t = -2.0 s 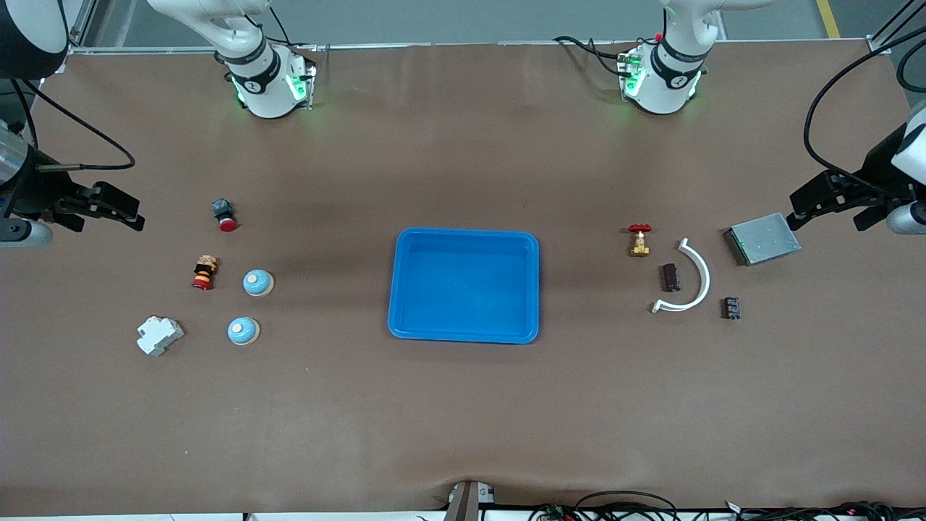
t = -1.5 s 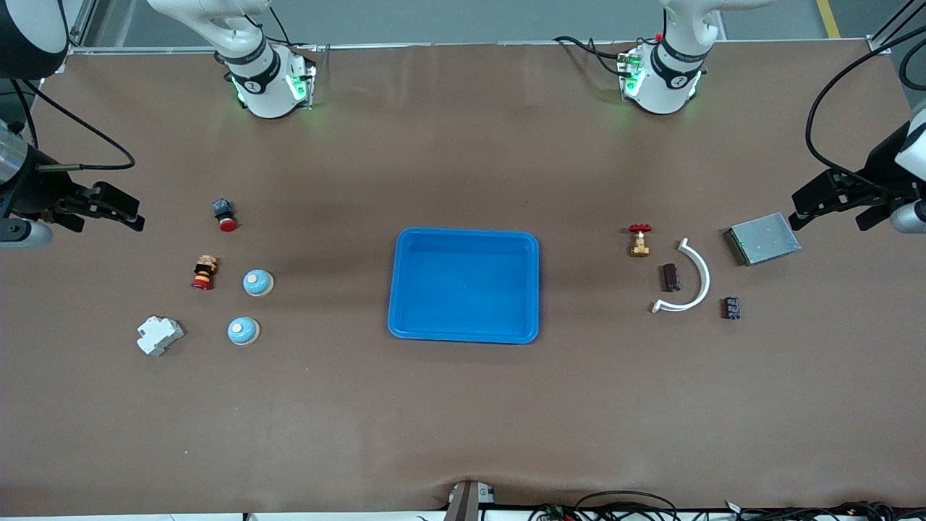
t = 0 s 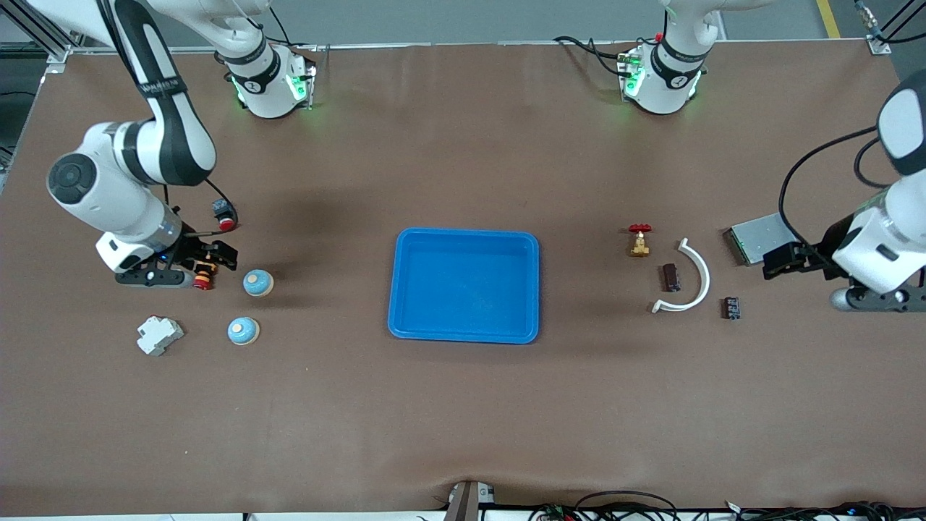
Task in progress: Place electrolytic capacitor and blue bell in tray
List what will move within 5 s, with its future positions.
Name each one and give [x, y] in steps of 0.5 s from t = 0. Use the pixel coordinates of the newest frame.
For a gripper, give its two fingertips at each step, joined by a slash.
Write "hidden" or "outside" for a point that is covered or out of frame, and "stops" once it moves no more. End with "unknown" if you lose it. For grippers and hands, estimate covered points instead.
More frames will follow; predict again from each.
light blue bell: [258, 282] [258, 282] [258, 282] [258, 282] [273, 281] [306, 278] [339, 276] [382, 273] [412, 271] [424, 267] [432, 266]
robot's left gripper: [767, 275]/[822, 275] [764, 298]/[816, 304] [741, 313]/[787, 321] [741, 314]/[785, 319] [733, 319]/[775, 320] [722, 316]/[761, 315] [717, 310]/[755, 309] [718, 307]/[756, 306] [715, 307]/[753, 306] [714, 308]/[749, 306] [725, 308]/[739, 308]
robot's right gripper: [193, 267]/[233, 267] [219, 283]/[256, 283] [233, 283]/[269, 283] [236, 283]/[271, 283] [243, 282]/[272, 282] [267, 280]/[292, 282] [314, 272]/[339, 280] [383, 262]/[406, 274] [410, 264]/[431, 278] [418, 259]/[439, 272] [426, 253]/[447, 266]

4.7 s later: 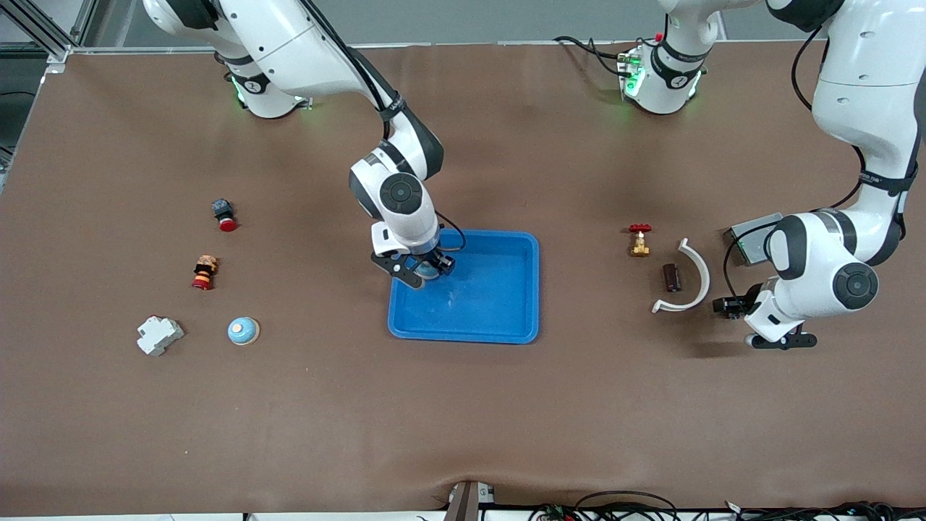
small black electrolytic capacitor: [732, 308] [732, 310] [732, 315] [696, 319] [619, 306] [535, 284] hidden hidden hidden hidden hidden
robot's left gripper: [717, 308]/[745, 307] [725, 309]/[739, 308] [735, 319]/[749, 317] [699, 325]/[712, 317] [608, 305]/[620, 295] [543, 278]/[554, 267] [508, 262]/[518, 252] [493, 254]/[504, 246] [496, 252]/[506, 243] stops
robot's right gripper: [420, 257]/[441, 270] [426, 254]/[448, 267] [424, 254]/[452, 270] [400, 253]/[434, 271] [314, 287]/[355, 298] [207, 320]/[250, 318] [196, 331]/[238, 326] [212, 330]/[251, 325] [218, 331]/[257, 326] [222, 331]/[257, 326] [228, 332]/[254, 328]

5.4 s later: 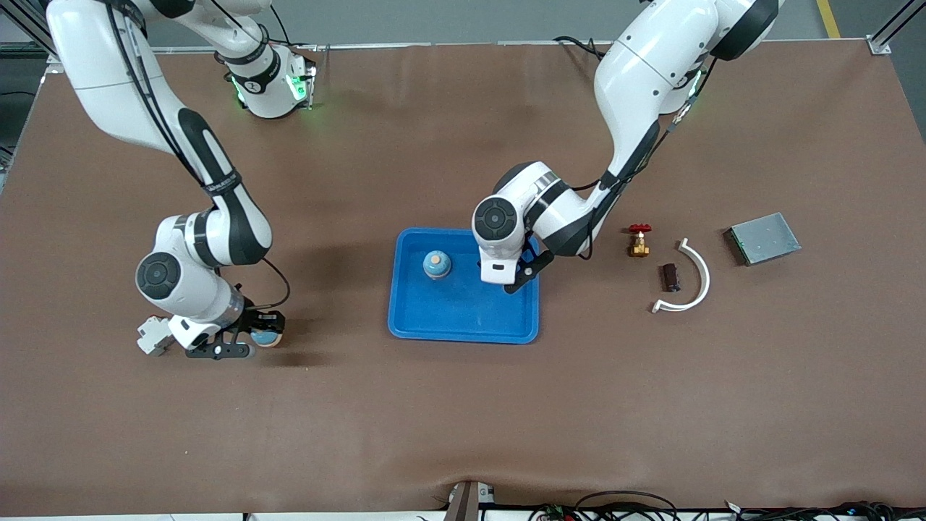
light blue bell: [265, 334] [336, 321] [390, 307] [418, 305] [426, 307] stops
robot's left gripper: [500, 260]/[513, 249] [498, 268]/[527, 245] [557, 268]/[595, 246] [643, 285]/[689, 270] [730, 295]/[779, 293] [703, 297]/[749, 300] [672, 277]/[714, 284] [662, 272]/[703, 276] [659, 279]/[697, 280] [653, 286]/[690, 284] [649, 284]/[686, 281]
robot's right gripper: [252, 330]/[278, 330] [325, 314]/[351, 320] [379, 297]/[403, 308] [413, 294]/[435, 307] [416, 297]/[438, 310] [418, 298]/[439, 311] [413, 295]/[444, 314] [390, 298]/[423, 317] [277, 330]/[319, 340] [129, 338]/[174, 338] [55, 301]/[108, 301]

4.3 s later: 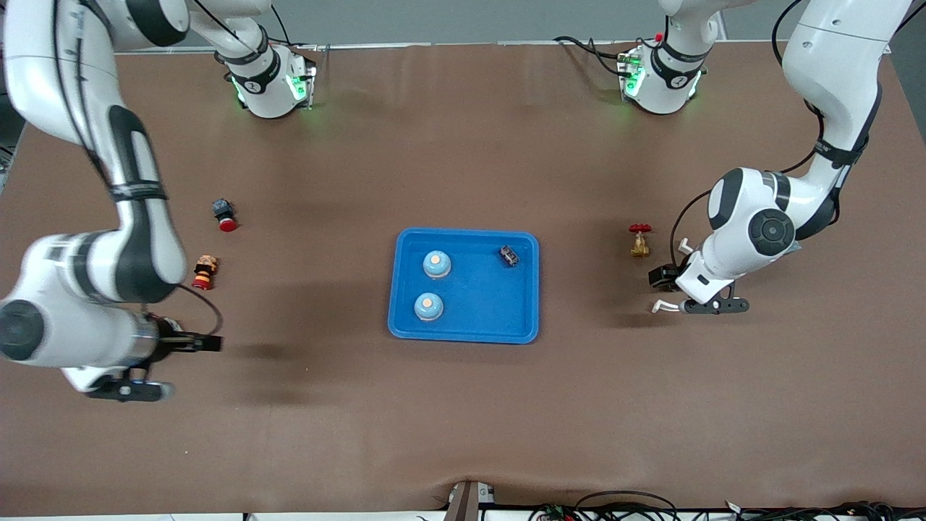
dark brown electrolytic capacitor: [670, 276] [670, 276] [670, 276] [670, 276] [670, 276] [667, 278] [649, 277] [596, 274] [541, 278] [511, 286] [496, 291]
robot's left gripper: [656, 284]/[693, 283] [651, 285]/[688, 283] [647, 280]/[683, 278] [645, 276]/[681, 274] [652, 277]/[672, 275] [656, 278]/[669, 277] [660, 278]/[675, 274] [600, 274]/[615, 268] [527, 272]/[540, 265] [505, 285]/[517, 278] [503, 290]/[515, 283]
robot's right gripper: [175, 342]/[219, 345] [80, 317]/[129, 317] [35, 281]/[91, 283] [56, 282]/[109, 290] [28, 264]/[87, 270] [2, 260]/[63, 264] outside/[59, 263] outside/[59, 263] outside/[48, 261] stops

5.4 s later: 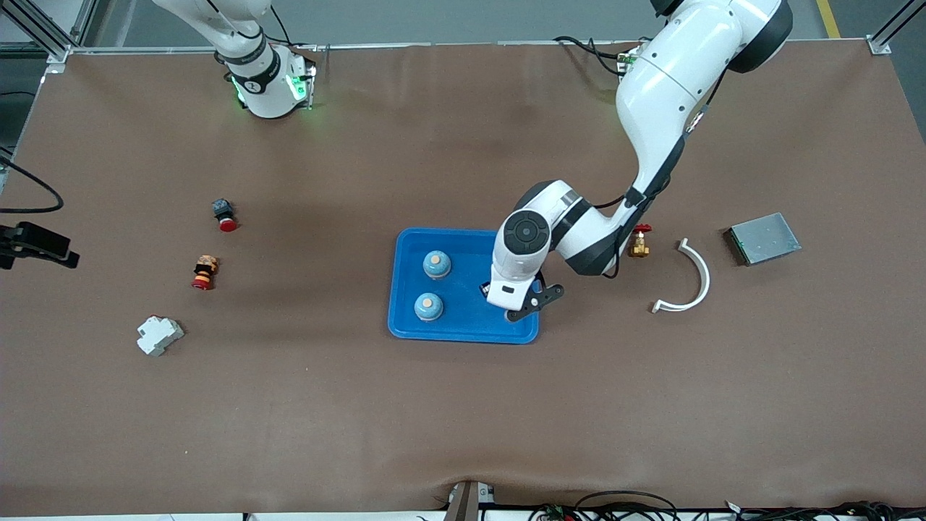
robot's left gripper: [500, 291]/[512, 284] [497, 293]/[509, 287] [495, 299]/[515, 288] [490, 311]/[523, 293] [565, 336]/[601, 312] [661, 341]/[703, 323] [735, 339]/[782, 333] [765, 321]/[820, 318] [795, 293]/[851, 288] [816, 274]/[877, 272] [821, 272]/[882, 270]
robot's right gripper: [15, 263]/[75, 262] [27, 261]/[86, 260] [25, 256]/[83, 255] [26, 252]/[84, 253] [45, 249]/[101, 252] [113, 249]/[164, 256] [215, 236]/[261, 249] [296, 232]/[337, 249] [356, 236]/[392, 254] [388, 240]/[422, 256] [373, 250]/[407, 267]

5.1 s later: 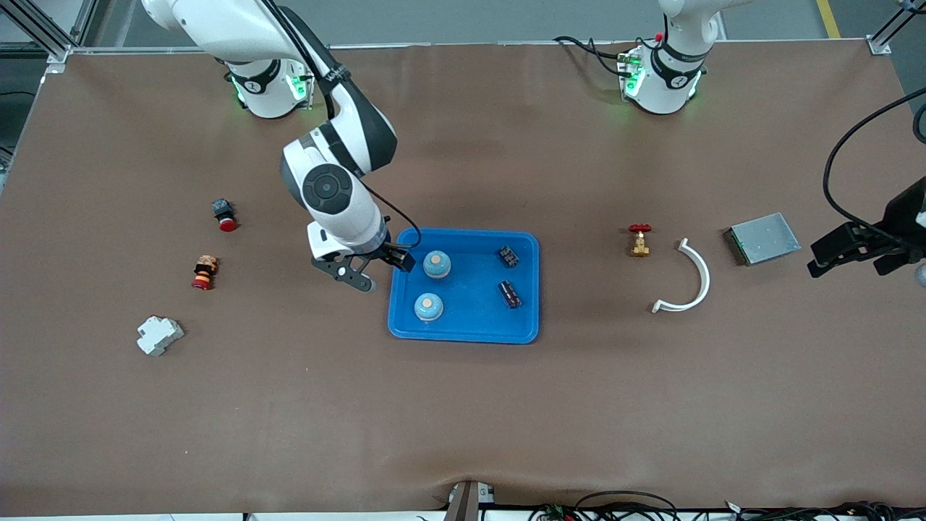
robot's left gripper: [815, 272]/[875, 270] [800, 273]/[863, 271] [808, 273]/[871, 269] [793, 272]/[850, 269] [789, 275]/[845, 270] [782, 276]/[836, 271] [784, 276]/[838, 271] [781, 270]/[837, 267] [773, 232]/[832, 232] stops
robot's right gripper: [368, 249]/[403, 267] [345, 247]/[383, 262] [163, 248]/[212, 254] [84, 233]/[139, 233] [18, 210]/[81, 210] stops

